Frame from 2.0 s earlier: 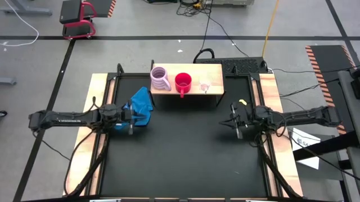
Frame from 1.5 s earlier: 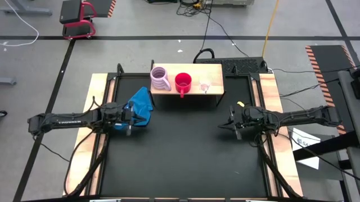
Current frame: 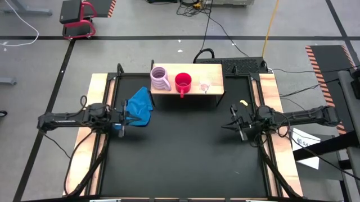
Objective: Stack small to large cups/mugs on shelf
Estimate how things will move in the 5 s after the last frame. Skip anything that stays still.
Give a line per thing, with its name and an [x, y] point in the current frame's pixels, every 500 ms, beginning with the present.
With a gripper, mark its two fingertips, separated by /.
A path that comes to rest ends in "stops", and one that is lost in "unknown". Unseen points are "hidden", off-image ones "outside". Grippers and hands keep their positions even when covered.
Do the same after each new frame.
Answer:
right gripper: [221, 126]/[221, 127] [223, 127]/[223, 128] [225, 127]/[225, 128] [226, 124]/[226, 125] [227, 121]/[227, 122] [226, 119]/[226, 120] [225, 116]/[225, 117] stops

